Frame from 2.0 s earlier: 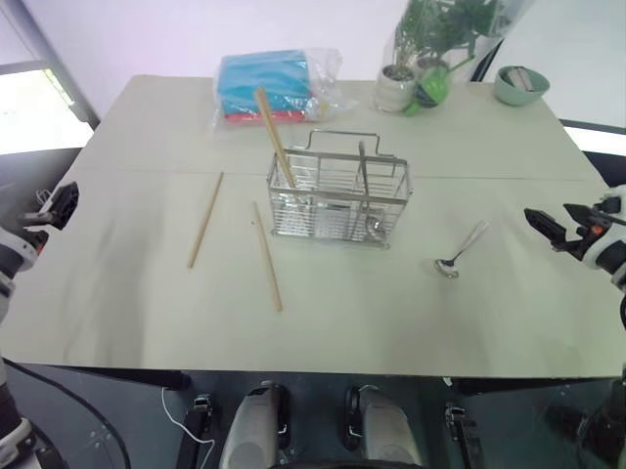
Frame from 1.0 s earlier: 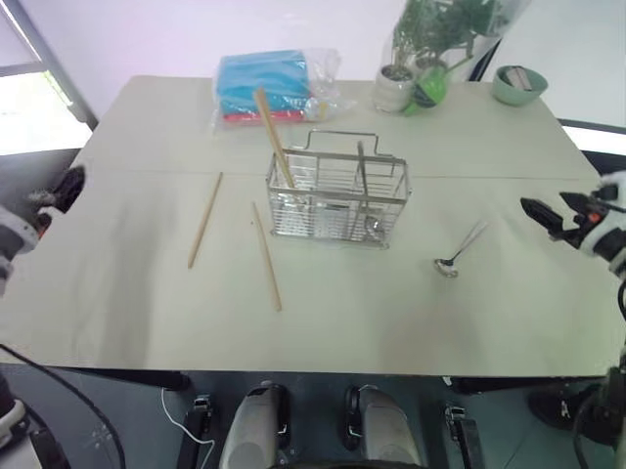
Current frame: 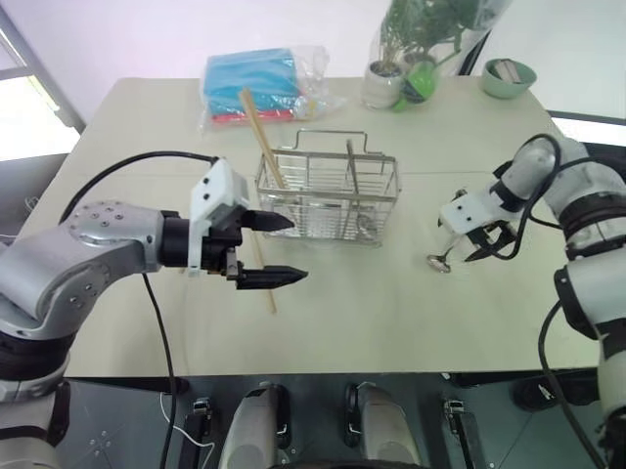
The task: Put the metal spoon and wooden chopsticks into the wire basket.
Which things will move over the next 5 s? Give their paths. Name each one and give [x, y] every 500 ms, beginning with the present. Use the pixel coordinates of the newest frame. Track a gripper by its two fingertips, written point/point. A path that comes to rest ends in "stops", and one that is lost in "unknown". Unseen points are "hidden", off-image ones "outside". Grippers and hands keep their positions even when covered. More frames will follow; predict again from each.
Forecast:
metal spoon: [451, 247] [451, 247] [451, 245] [438, 193] [423, 64] [389, 143] [372, 184] [374, 182] stops
left gripper: [294, 225]/[308, 274] [297, 226]/[310, 278] [292, 214]/[306, 265] [276, 190]/[292, 239] [278, 170]/[294, 220] [279, 168]/[296, 218] [276, 158]/[294, 208] [218, 175]/[227, 198] [195, 185]/[197, 194] [220, 196]/[221, 205] [203, 198]/[202, 203]
right gripper: [465, 261]/[438, 223] [451, 262]/[440, 249] [448, 253]/[446, 248] [443, 193]/[445, 184] [437, 34]/[442, 28] [389, 128]/[393, 121] [392, 131]/[402, 106] [411, 191]/[408, 157] [417, 227]/[408, 186] [418, 217]/[411, 176] [420, 204]/[416, 164]

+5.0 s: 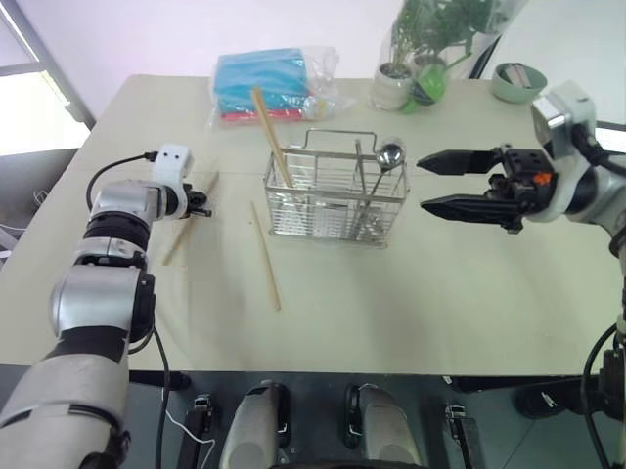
wooden chopstick: [191, 219] [173, 214] [198, 170] [252, 132] [305, 94] [304, 125] [306, 131] [309, 131] stops
wooden chopstick: [266, 257] [263, 258] [264, 258] [266, 257] [267, 257] [267, 257] [267, 257] [267, 257] [266, 257] [256, 259] [246, 261]
left gripper: [203, 198]/[202, 203] [183, 191]/[182, 195] [204, 143]/[205, 147] [257, 102]/[259, 106] [309, 61]/[314, 64] [278, 66]/[321, 74] [196, 30]/[240, 32] [243, 156]/[249, 169] [260, 189]/[267, 204] [250, 198]/[256, 209] [241, 207]/[244, 213]
right gripper: [420, 204]/[416, 164] [421, 191]/[420, 152] [426, 184]/[427, 148] [432, 178]/[434, 143] [437, 171]/[442, 138] [444, 154]/[449, 123] [439, 153]/[445, 123] [433, 156]/[437, 124] [426, 153]/[431, 123] [426, 157]/[432, 126] [426, 160]/[433, 130]

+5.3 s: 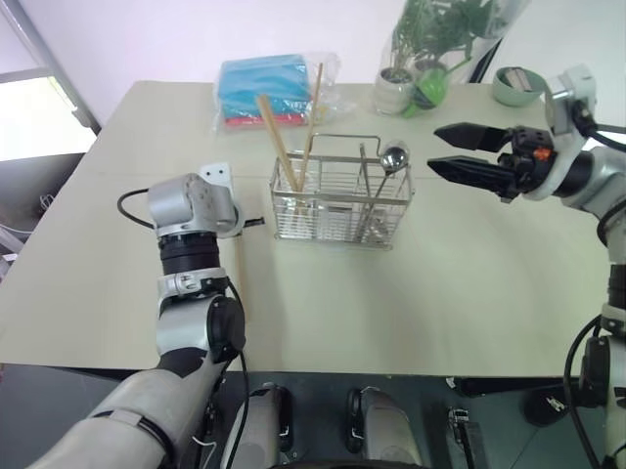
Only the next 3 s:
wooden chopstick: [240, 262] [217, 210] [210, 111] [262, 55] [304, 97] [317, 129] [326, 147]
left gripper: [235, 212]/[238, 216] [204, 162]/[207, 166] [179, 114]/[182, 119] outside [315, 56]/[321, 60] [253, 60]/[278, 87] [193, 117]/[223, 163]
right gripper: [426, 162]/[433, 132] [433, 168]/[439, 137] [440, 170]/[446, 139] [443, 166]/[449, 136] [450, 163]/[459, 133] [451, 171]/[460, 140] [451, 188]/[461, 156]

